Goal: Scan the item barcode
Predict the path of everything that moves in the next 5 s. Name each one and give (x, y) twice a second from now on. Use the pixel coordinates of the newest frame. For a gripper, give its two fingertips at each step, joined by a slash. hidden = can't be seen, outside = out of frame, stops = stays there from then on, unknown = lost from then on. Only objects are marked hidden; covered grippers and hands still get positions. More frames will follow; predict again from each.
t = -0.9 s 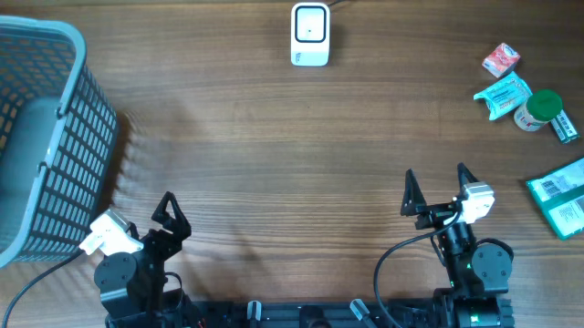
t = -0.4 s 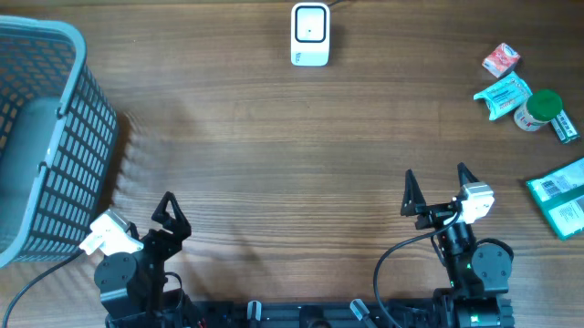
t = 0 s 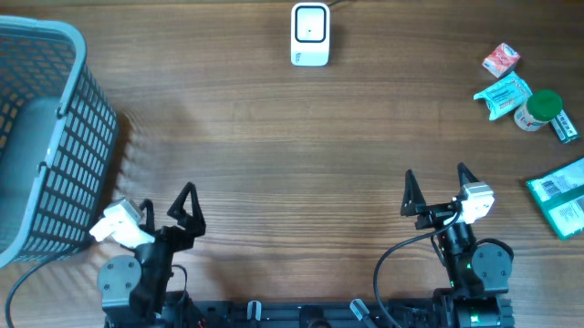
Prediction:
robot's left gripper: (150, 199)/(189, 185) (166, 173)/(211, 175) stops

